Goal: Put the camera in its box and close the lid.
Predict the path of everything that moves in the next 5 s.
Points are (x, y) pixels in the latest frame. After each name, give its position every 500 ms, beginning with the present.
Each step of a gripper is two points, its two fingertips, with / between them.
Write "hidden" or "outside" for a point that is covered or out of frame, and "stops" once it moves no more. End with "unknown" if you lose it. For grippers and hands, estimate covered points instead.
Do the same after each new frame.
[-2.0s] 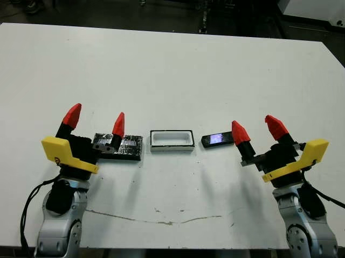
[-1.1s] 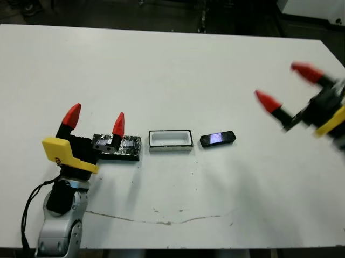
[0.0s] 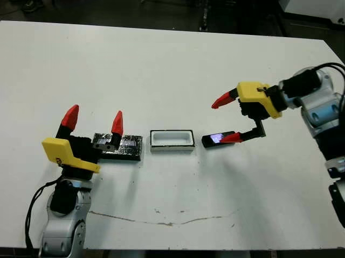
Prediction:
small black camera: (219, 139) (219, 139) (219, 139) (219, 139) (221, 140) (224, 140) (213, 120) (186, 110) (171, 116) (170, 124) (171, 127)
right gripper: (220, 141)/(212, 107) (217, 148)/(208, 117) (214, 149)/(208, 123) (212, 150)/(208, 129) (212, 148)/(208, 133) (215, 147)/(211, 134) (201, 124)/(201, 112) (174, 113)/(176, 100) (159, 119)/(161, 105) (157, 127)/(159, 114) (159, 130)/(160, 117)

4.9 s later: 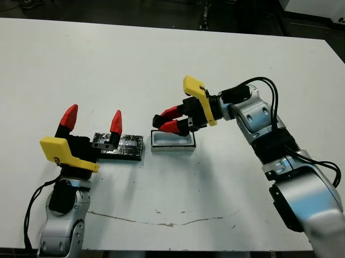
small black camera: (171, 125) (173, 132) (173, 134) (174, 136) stops
left gripper: (76, 104)/(119, 110) (77, 104)/(120, 111) (77, 104)/(120, 111) (77, 105)/(120, 111) (77, 105)/(121, 111) (77, 105)/(120, 111) (77, 83)/(117, 107) (95, 78)/(113, 118) (118, 100)/(116, 140) (128, 117)/(119, 155) (131, 124)/(122, 161)
right gripper: (158, 129)/(160, 116) (161, 136)/(162, 123) (163, 139)/(164, 125) (166, 141)/(166, 128) (171, 145)/(169, 124) (180, 131)/(180, 100) (211, 124)/(226, 103) (234, 130)/(249, 124) (238, 134)/(244, 132) (238, 134)/(241, 133) (237, 135)/(240, 134)

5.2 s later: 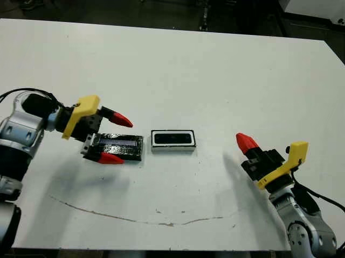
glossy black box lid: (116, 147) (116, 147) (116, 147) (116, 147) (116, 143) (115, 139) (114, 135) (128, 125) (140, 130) (149, 133) (154, 135)
left gripper: (133, 126)/(124, 162) (133, 126)/(125, 161) (133, 127)/(125, 161) (133, 127)/(126, 161) (130, 126)/(126, 156) (128, 124)/(126, 151) (126, 123)/(126, 146) (133, 111)/(141, 133) (145, 117)/(153, 138) (154, 120)/(162, 141) (159, 122)/(167, 143)

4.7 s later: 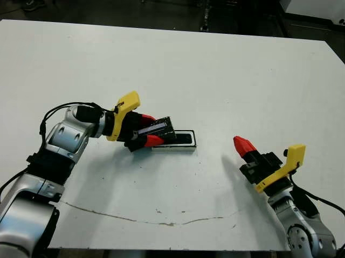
glossy black box lid: (151, 134) (156, 137) (164, 138) (172, 139) (176, 139) (175, 140) stops
left gripper: (156, 121)/(164, 141) (161, 123)/(169, 144) (171, 125)/(176, 147) (179, 126)/(184, 149) (185, 127)/(188, 149) (190, 128)/(193, 152) (196, 126)/(197, 156) (194, 123)/(197, 156) (169, 123)/(177, 153) (130, 112)/(149, 133) (90, 92)/(124, 102)
right gripper: (234, 138)/(237, 137) (234, 138)/(237, 137) (236, 137)/(239, 136) (238, 137)/(241, 135) (240, 137)/(243, 135) (240, 137)/(243, 135) (240, 137)/(243, 135) (240, 137)/(243, 135) (240, 137)/(242, 135) (240, 135)/(243, 134) (241, 133)/(244, 132)

